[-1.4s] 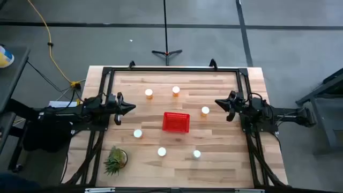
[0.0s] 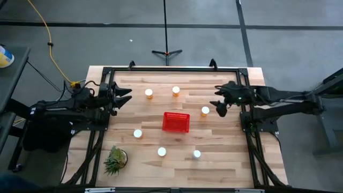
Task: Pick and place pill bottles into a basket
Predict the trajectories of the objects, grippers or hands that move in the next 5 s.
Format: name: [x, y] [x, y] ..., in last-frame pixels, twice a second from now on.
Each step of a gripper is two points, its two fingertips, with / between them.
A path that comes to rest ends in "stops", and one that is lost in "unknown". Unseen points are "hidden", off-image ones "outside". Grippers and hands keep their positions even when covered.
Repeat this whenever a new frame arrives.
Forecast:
robot's right gripper: [210, 102]/[214, 94] [203, 113]/[208, 103] [203, 116]/[205, 104] [203, 115]/[205, 104] [203, 117]/[204, 106] [203, 116]/[204, 106] [203, 116]/[204, 106] [203, 115]/[204, 107] [203, 114]/[204, 108] [203, 115]/[204, 109] [200, 113]/[201, 108]

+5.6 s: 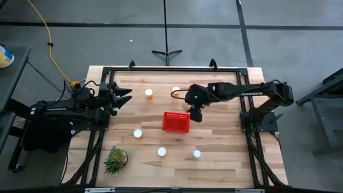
orange pill bottle with white cap: [191, 108] [185, 114] [182, 118] stops
robot's right gripper: [188, 111]/[189, 105] [183, 117]/[183, 111] [182, 120]/[182, 114] [183, 122]/[183, 116] [184, 122]/[183, 115] [184, 124]/[184, 115] [183, 122]/[183, 112] [178, 112]/[179, 103] [192, 137]/[190, 126] [200, 152]/[197, 141] [198, 159]/[193, 147]

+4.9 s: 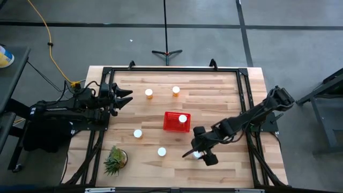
white pill bottle: [197, 155] [197, 155] [197, 155] [197, 155] [197, 155] [193, 149] [187, 140] [183, 130] stops
robot's right gripper: [199, 159]/[194, 146] [198, 160]/[193, 148] [197, 161]/[192, 149] [197, 160]/[192, 150] [197, 160]/[194, 153] [196, 157]/[195, 151] [188, 146]/[187, 140] [181, 132]/[180, 126] stops

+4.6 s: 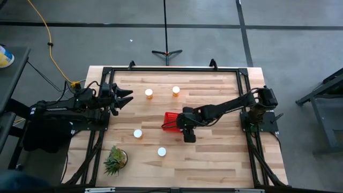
robot's left gripper: [133, 91]/[133, 98] [133, 91]/[133, 98] [133, 91]/[133, 98] [133, 91]/[133, 98] [133, 91]/[133, 98] [132, 90]/[133, 96] [130, 85]/[132, 90] [129, 82]/[131, 87] stops
robot's right gripper: [182, 131]/[182, 125] [182, 133]/[182, 125] [183, 134]/[182, 126] [178, 125]/[178, 117] [172, 96]/[173, 90] [175, 85]/[175, 80] [182, 85]/[184, 80] [179, 91]/[181, 82] [173, 90]/[175, 81] [175, 93]/[175, 84] [175, 95]/[175, 85]

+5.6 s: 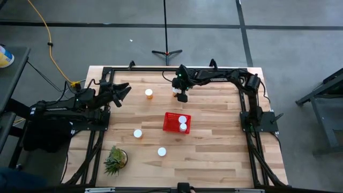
orange pill bottle with white cap: [176, 92] [176, 92] [176, 92] [176, 92] [176, 92] [175, 90] [171, 94] [168, 103] [169, 109] [170, 115] [171, 118]
robot's right gripper: [174, 96]/[175, 87] [175, 95]/[175, 86] [175, 95]/[176, 87] [175, 94]/[175, 88] [175, 94]/[175, 88] [175, 94]/[175, 89] [171, 97]/[172, 92] [168, 106]/[168, 101] [169, 112]/[168, 106] [170, 118]/[170, 112] [170, 120]/[171, 114]

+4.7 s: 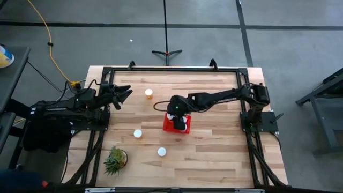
robot's left gripper: [131, 86]/[132, 91] [131, 86]/[132, 91] [131, 86]/[132, 91] [131, 86]/[132, 91] [131, 86]/[132, 91] [131, 86]/[133, 91] [140, 92]/[143, 98] [144, 90]/[150, 100] [149, 86]/[152, 96] [146, 89]/[147, 100] [148, 84]/[149, 96]
robot's right gripper: [171, 119]/[171, 113] [171, 121]/[171, 115] [171, 121]/[171, 115] [171, 122]/[171, 114] [169, 117]/[170, 109] [179, 89]/[181, 81] [198, 88]/[201, 82] stops

